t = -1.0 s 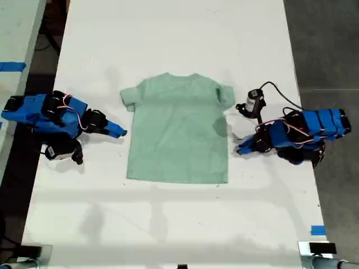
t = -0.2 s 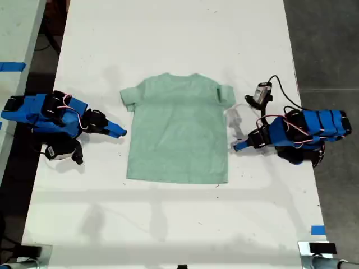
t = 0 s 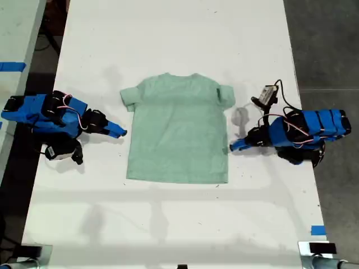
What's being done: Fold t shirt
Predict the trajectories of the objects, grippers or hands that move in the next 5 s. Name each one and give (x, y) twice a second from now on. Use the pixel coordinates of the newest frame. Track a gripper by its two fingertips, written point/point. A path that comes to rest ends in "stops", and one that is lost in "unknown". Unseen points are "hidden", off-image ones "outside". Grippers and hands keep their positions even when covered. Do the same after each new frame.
robot's right gripper: (238, 149)/(233, 148) (241, 105)/(228, 101) (238, 98)/(227, 93) (236, 99)/(233, 98) (231, 90)/(230, 90) (200, 105)/(199, 105) (193, 111)/(185, 112) (235, 87)/(225, 84) (245, 115)/(242, 114) (246, 115)/(244, 113) (242, 123)/(241, 123)

